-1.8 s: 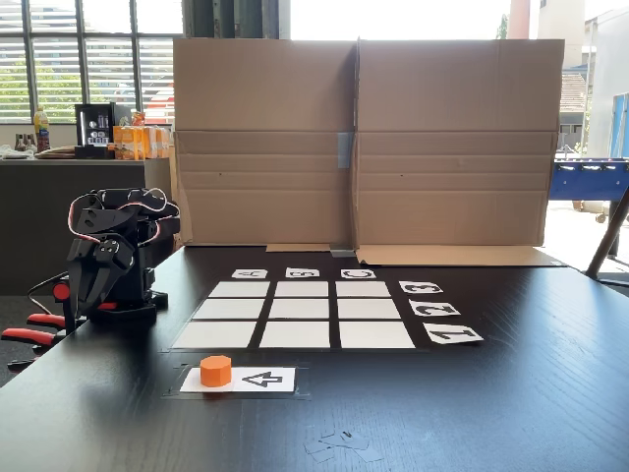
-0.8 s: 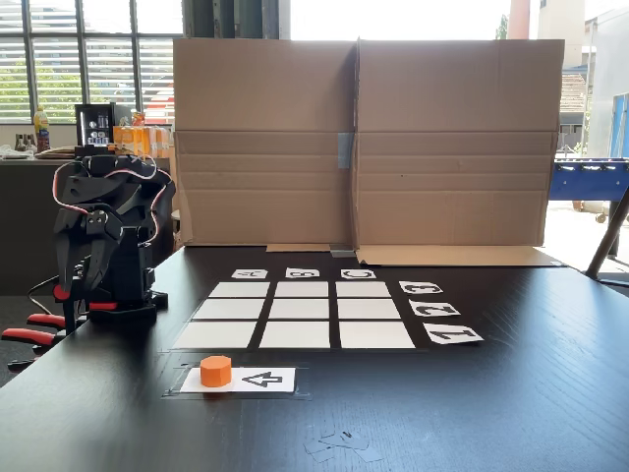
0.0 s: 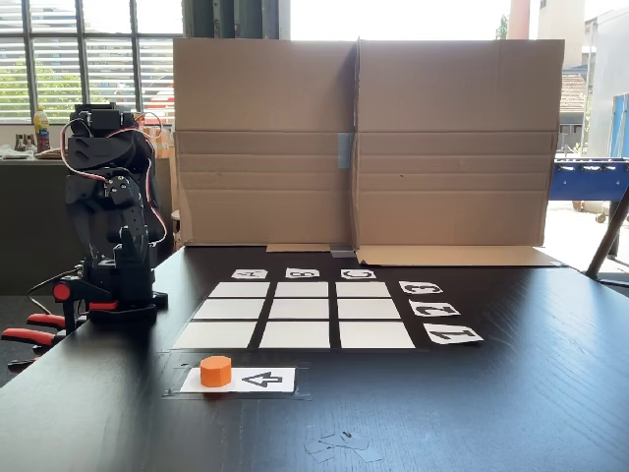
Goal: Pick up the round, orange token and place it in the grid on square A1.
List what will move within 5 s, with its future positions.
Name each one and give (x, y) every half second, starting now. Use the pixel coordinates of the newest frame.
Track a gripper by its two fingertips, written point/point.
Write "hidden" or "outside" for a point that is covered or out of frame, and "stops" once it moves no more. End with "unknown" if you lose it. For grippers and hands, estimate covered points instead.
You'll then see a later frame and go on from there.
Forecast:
orange token: (215, 371) (215, 371) (215, 371) (215, 371) (215, 371) (215, 371) (215, 371) (212, 368) (209, 365) (204, 306) (199, 233)
black robot gripper: (96, 265)/(143, 260) (140, 303)/(189, 292) (179, 324)/(231, 314) (188, 343)/(241, 332) (190, 363)/(244, 351) (191, 374)/(243, 363) (192, 379)/(241, 371) (193, 377)/(236, 371) (193, 373)/(229, 368) (189, 316)/(224, 309) (185, 245)/(218, 236)

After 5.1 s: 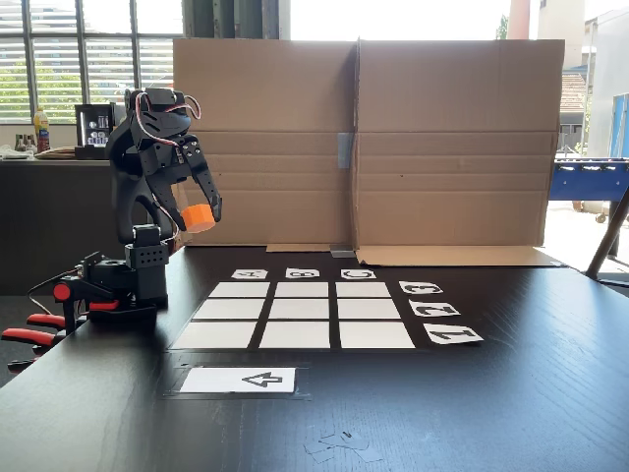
orange token: (198, 218) (196, 254) (197, 286) (202, 305) (207, 318) (208, 321) (210, 324) stops
black robot gripper: (184, 231)/(217, 221) (183, 264)/(213, 256) (183, 294)/(212, 287) (188, 313)/(218, 307) (192, 326)/(222, 320) (194, 328)/(229, 320) (196, 331)/(236, 320) (197, 330)/(243, 317) (193, 304)/(243, 285) (156, 232)/(210, 207) (114, 194)/(163, 173)

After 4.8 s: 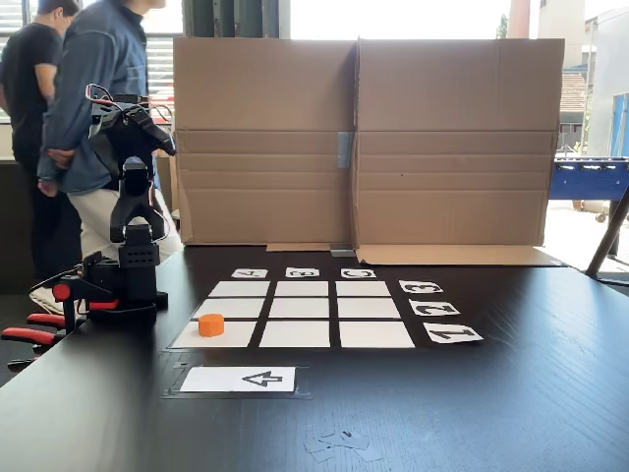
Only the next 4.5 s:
black robot gripper: (118, 179)/(174, 154) (107, 217)/(146, 201) (96, 256)/(119, 247) (85, 294)/(91, 293) (83, 301)/(88, 300) stops

